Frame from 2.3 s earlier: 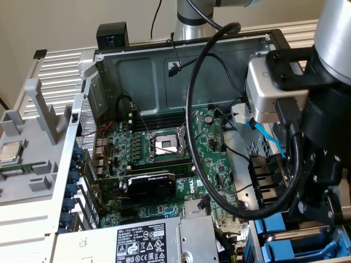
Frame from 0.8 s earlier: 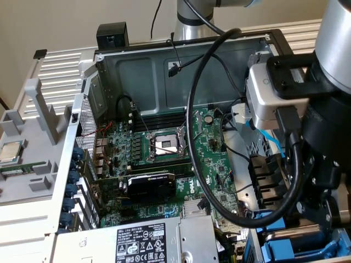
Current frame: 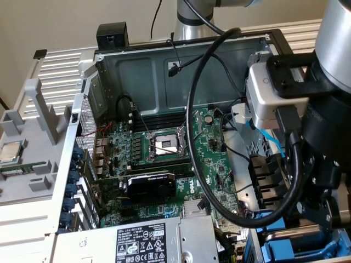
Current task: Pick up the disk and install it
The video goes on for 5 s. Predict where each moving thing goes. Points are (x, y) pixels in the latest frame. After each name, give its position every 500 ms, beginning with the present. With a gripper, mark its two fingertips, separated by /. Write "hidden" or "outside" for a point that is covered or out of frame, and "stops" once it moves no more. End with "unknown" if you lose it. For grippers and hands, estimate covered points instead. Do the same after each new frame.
black robot gripper: (291, 221)/(288, 214) (293, 221)/(290, 214) (294, 220)/(291, 214) (296, 220)/(293, 214) (298, 217)/(295, 211) (302, 211)/(299, 206) (305, 206)/(302, 200) stops

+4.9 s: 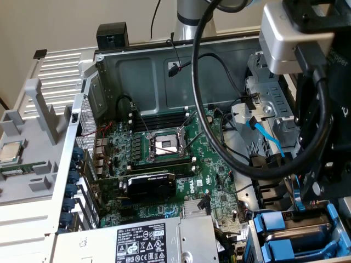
black robot gripper: (306, 204)/(303, 198) (306, 204)/(303, 198) (306, 204)/(303, 198) (307, 200)/(304, 195) (308, 191)/(305, 186) (308, 190)/(305, 184) (308, 190)/(305, 184) (306, 190)/(302, 185) (302, 191)/(298, 186) stops

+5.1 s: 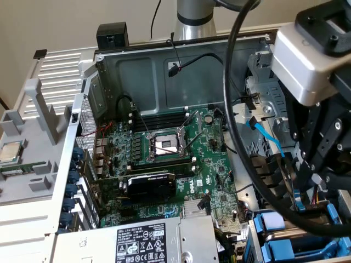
black robot gripper: (302, 191)/(297, 186) (303, 190)/(298, 186) (304, 190)/(300, 186) (305, 191)/(301, 187) (305, 191)/(301, 188) (307, 191)/(302, 188) (308, 191)/(302, 188) (309, 191)/(304, 188) (312, 191)/(306, 188) stops

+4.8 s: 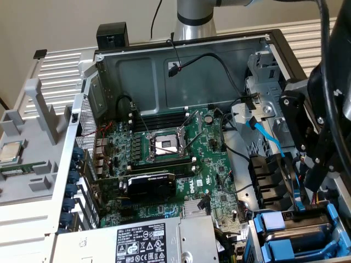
black robot gripper: (313, 191)/(308, 188) (314, 189)/(309, 186) (315, 188)/(310, 185) (316, 186)/(310, 183) (316, 185)/(310, 182) (316, 184)/(311, 181) (317, 184)/(311, 181) (317, 183)/(311, 181) (316, 182)/(310, 180) (315, 178)/(308, 177) (313, 179)/(306, 177)

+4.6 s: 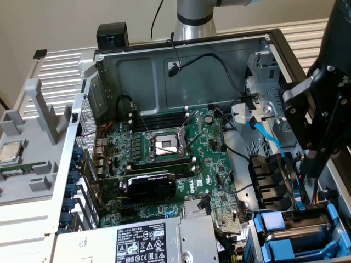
black robot gripper: (314, 178)/(308, 176) (313, 179)/(306, 178) (311, 184)/(304, 183) (309, 192)/(303, 190) (309, 202)/(303, 200) (308, 207)/(302, 205) (307, 209)/(301, 207) (306, 210)/(300, 208) (305, 212)/(299, 210) stops

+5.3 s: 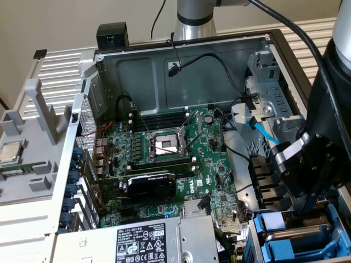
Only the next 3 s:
black robot gripper: (304, 214)/(298, 212) (304, 214)/(298, 212) (305, 213)/(298, 211) (307, 204)/(301, 202) (309, 182)/(302, 180) (312, 162)/(305, 160) (316, 142)/(309, 140)

